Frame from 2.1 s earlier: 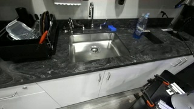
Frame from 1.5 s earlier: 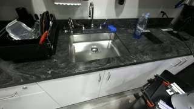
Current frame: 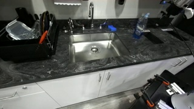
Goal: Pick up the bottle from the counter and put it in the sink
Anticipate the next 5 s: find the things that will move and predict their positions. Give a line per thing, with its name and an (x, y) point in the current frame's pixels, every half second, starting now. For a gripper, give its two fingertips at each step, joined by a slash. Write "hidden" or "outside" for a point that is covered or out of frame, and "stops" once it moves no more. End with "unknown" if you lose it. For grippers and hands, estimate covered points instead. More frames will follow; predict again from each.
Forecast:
black robot gripper: (157, 25)/(156, 21) (153, 23)/(151, 19) (150, 22)/(149, 18) (148, 21)/(146, 17) (144, 21)/(144, 17) (141, 22)/(143, 18) (139, 22)/(142, 19) (139, 22)/(143, 19) (143, 22)/(147, 20) (143, 23)/(146, 21) (141, 24)/(145, 22)

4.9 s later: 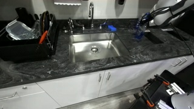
clear bottle of blue dish soap: (142, 29) (140, 29) (137, 29) (133, 29) (127, 28) (123, 27) (117, 30) (111, 35) (114, 32) (117, 37) (115, 39)
black robot gripper: (141, 24)/(145, 22) (139, 24)/(143, 23) (137, 24)/(141, 23) (133, 24)/(137, 22) (127, 24)/(131, 22) (124, 24)/(127, 22) (118, 26)/(121, 24) (113, 31)/(115, 28) (114, 29)/(117, 27) (117, 34)/(119, 32) (115, 36)/(117, 34)

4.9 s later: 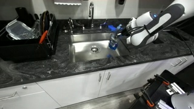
clear bottle of blue dish soap: (115, 38) (114, 40) (114, 40) (113, 40) (113, 42) (113, 46) stops
black robot gripper: (115, 36)/(117, 33) (115, 37)/(117, 35) (114, 38)/(116, 35) (114, 38)/(116, 35) (114, 38)/(115, 35) (114, 40)/(115, 35) (113, 40)/(115, 36) (112, 39)/(116, 36) (114, 38)/(118, 35) (121, 34)/(124, 31) (129, 29)/(134, 28)

